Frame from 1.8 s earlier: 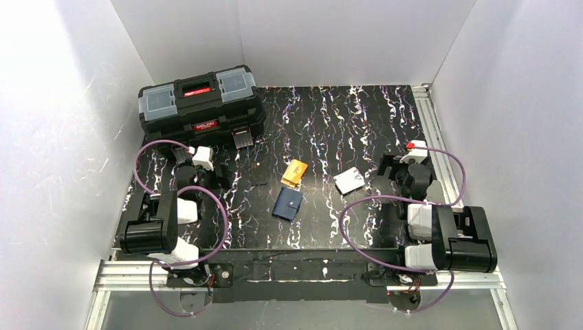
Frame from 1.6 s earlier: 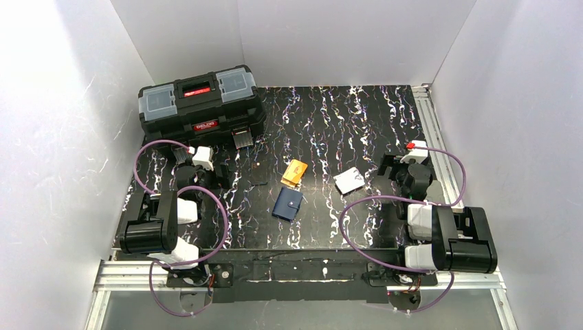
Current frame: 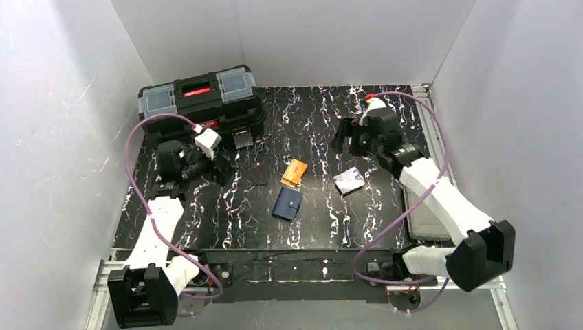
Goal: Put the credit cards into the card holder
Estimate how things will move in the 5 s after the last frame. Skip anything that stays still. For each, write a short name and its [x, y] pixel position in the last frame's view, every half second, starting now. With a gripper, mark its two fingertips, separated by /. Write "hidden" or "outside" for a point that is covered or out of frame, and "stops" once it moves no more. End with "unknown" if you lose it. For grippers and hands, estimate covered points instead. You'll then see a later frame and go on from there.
dark blue card holder: [288, 203] [288, 203] [288, 203] [287, 203] [285, 203] [283, 202] [282, 201] [277, 196] [274, 187] [273, 178] [272, 169]
left gripper: [223, 185]/[233, 170] [228, 194]/[240, 176] [233, 203]/[246, 182] [236, 210]/[251, 189] [237, 214]/[253, 197] [239, 218]/[257, 204] [246, 219]/[266, 209] [264, 209]/[270, 199] [276, 193]/[273, 185] [275, 182]/[274, 176] [273, 174]/[275, 170]
right gripper: [333, 150]/[353, 155] [315, 169]/[332, 173] [296, 187]/[310, 192] [283, 200]/[294, 206] [282, 201]/[292, 207] [282, 201]/[290, 208] [285, 198]/[290, 205] [283, 194]/[287, 201] [282, 191]/[287, 199] [288, 181]/[295, 185] [293, 169]/[304, 167]

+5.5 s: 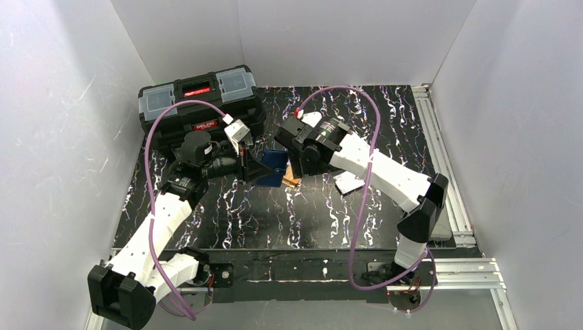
dark blue card holder: [271, 169] [271, 169] [273, 166] [275, 162] [277, 165] [277, 164] [278, 162] stops
right gripper: [293, 177]/[304, 174] [297, 173]/[308, 170] [303, 177]/[308, 170] [308, 182]/[305, 171] [290, 172]/[285, 164] [287, 168]/[283, 160] [288, 166]/[284, 158] [290, 165]/[285, 158] [289, 165]/[286, 159] [299, 171]/[297, 166] [313, 180]/[307, 173]

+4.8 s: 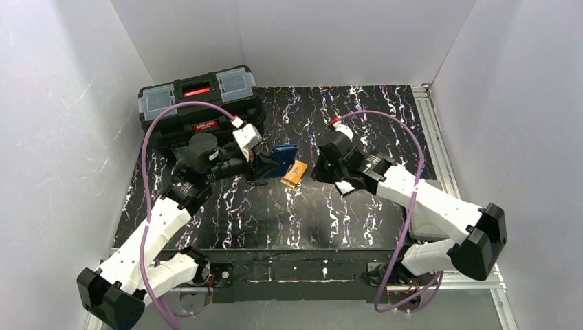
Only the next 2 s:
dark blue card holder: [281, 161] [281, 165] [281, 166] [290, 186] [300, 207]
left gripper: [279, 168]/[281, 164] [279, 170]/[281, 167] [278, 171]/[280, 168] [268, 185]/[279, 176] [258, 199]/[278, 185]
right gripper: [316, 180]/[312, 175] [308, 181]/[297, 170] [298, 181]/[289, 167] [302, 189]/[295, 179] [307, 198]/[303, 192]

